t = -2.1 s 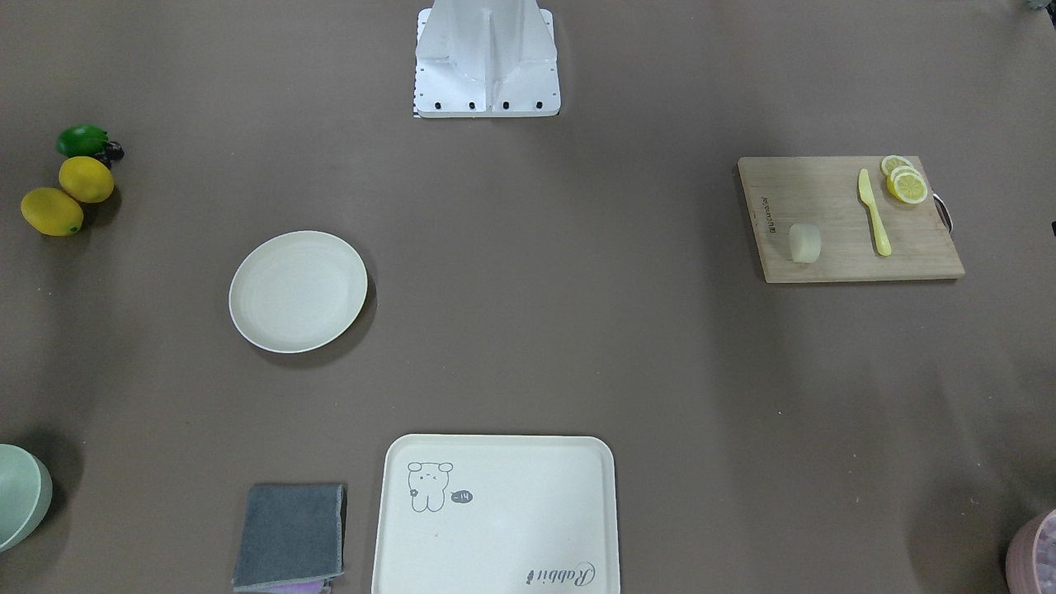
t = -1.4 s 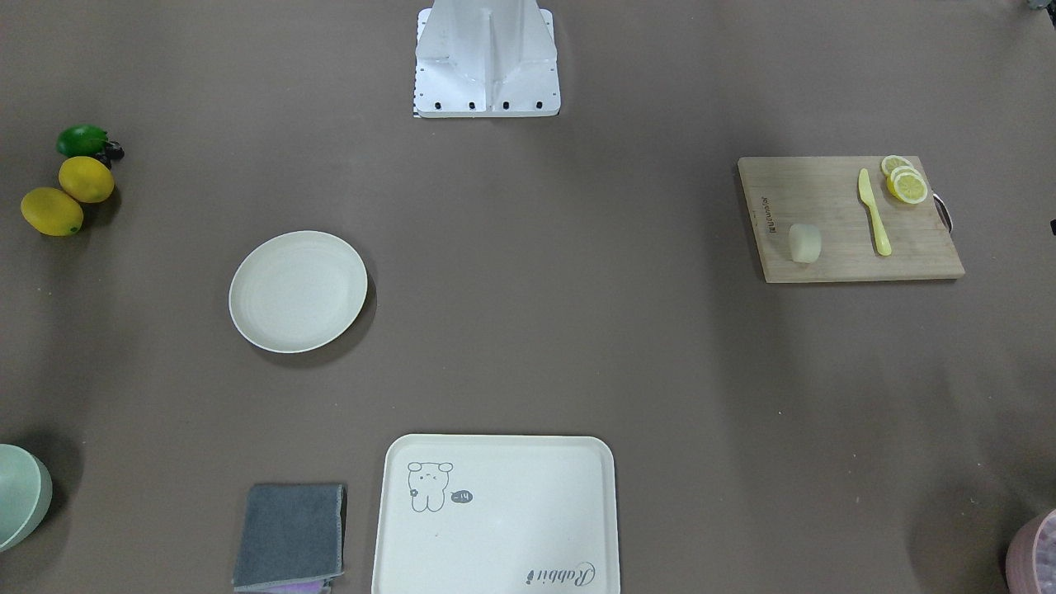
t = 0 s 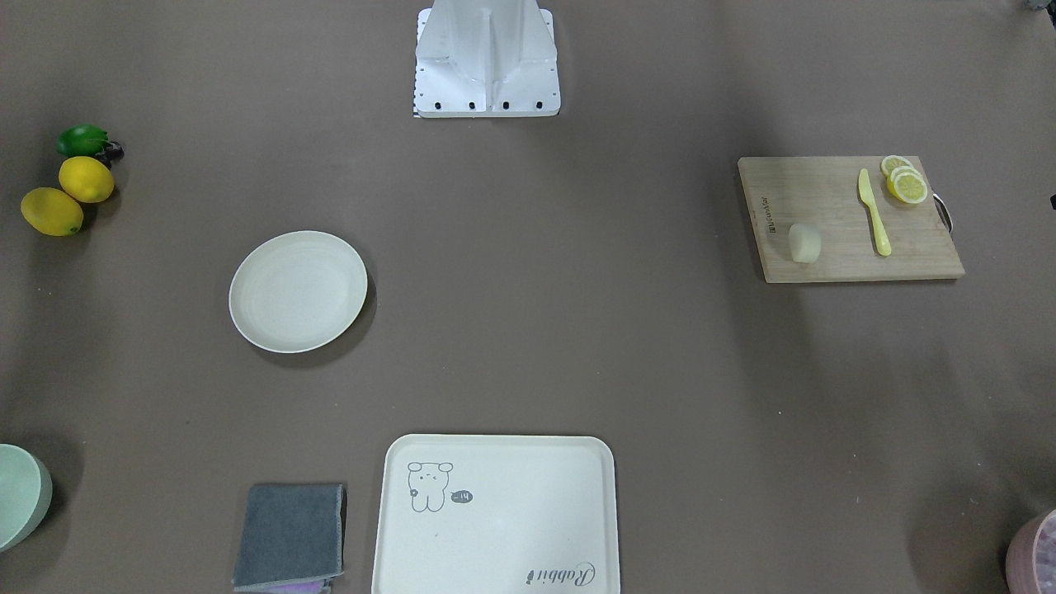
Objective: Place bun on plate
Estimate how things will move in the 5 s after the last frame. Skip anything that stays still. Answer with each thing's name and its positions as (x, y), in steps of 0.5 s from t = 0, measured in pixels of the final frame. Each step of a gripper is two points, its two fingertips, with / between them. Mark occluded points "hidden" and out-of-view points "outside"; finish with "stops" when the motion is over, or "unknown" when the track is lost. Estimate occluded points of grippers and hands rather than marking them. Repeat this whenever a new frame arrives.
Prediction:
round white plate: (299, 292) (299, 292) (299, 292) (299, 292) (299, 292) (299, 292) (299, 292) (306, 292) (325, 292) (344, 292) (405, 273)
robot's left gripper: outside/(1054, 207) outside/(1054, 206) outside/(1048, 196) outside/(1051, 188) outside/(1054, 189) outside outside/(1054, 203) outside outside outside outside/(1040, 237)
robot's right gripper: outside outside outside outside outside (15, 283)/outside (203, 288)/(142, 301) (258, 290)/(207, 301) (260, 304)/(234, 310) (265, 306)/(262, 307) (367, 280)/(364, 280)

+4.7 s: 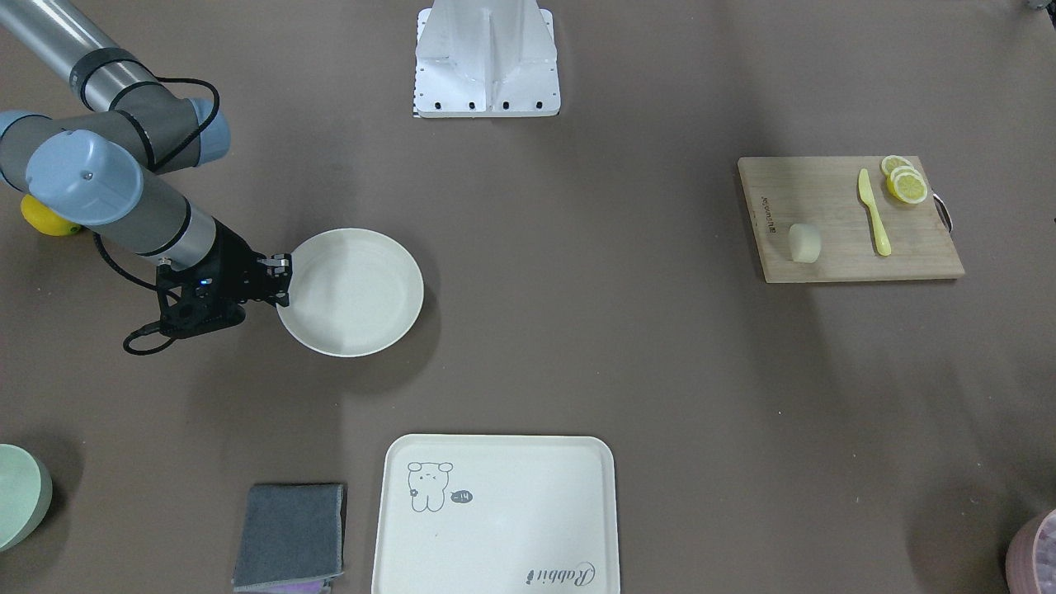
round white plate: (350, 292) (432, 264) (486, 247) stops
pale bun: (804, 243) (804, 243) (804, 243) (804, 243) (804, 243) (795, 243) (740, 243) (642, 243) (576, 243) (514, 243) (477, 243)
robot's left gripper: outside outside/(1004, 246) (910, 259)/(858, 258) (844, 250)/(794, 249) (820, 246)/(777, 245) (804, 248)/(782, 248) (769, 251)/(751, 250) (614, 242)/(593, 243) (501, 238)/(480, 240) (490, 241)/(465, 244) (515, 247)/(466, 253)
robot's right gripper: (287, 303)/(284, 303) (400, 266)/(397, 267) (431, 251)/(428, 252) (445, 254)/(410, 261) (440, 260)/(385, 269) (439, 263)/(383, 271) (407, 284)/(348, 289) (266, 339)/(204, 343) (106, 353)/(37, 363) (65, 345)/outside (53, 346)/outside

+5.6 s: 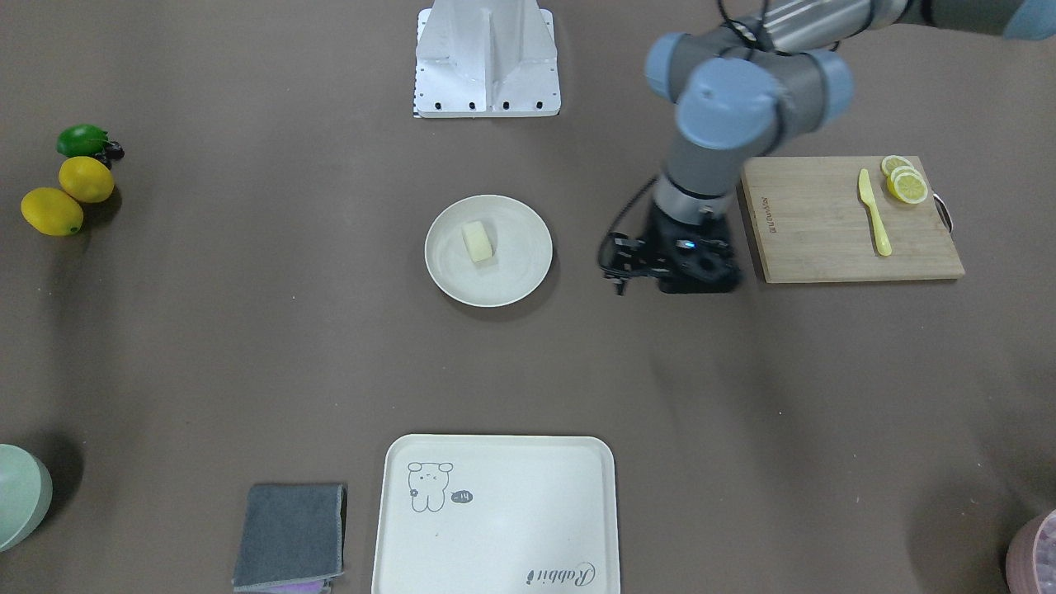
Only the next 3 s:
robot's left gripper: (804, 314)/(739, 311) outside/(996, 310) outside outside outside outside outside

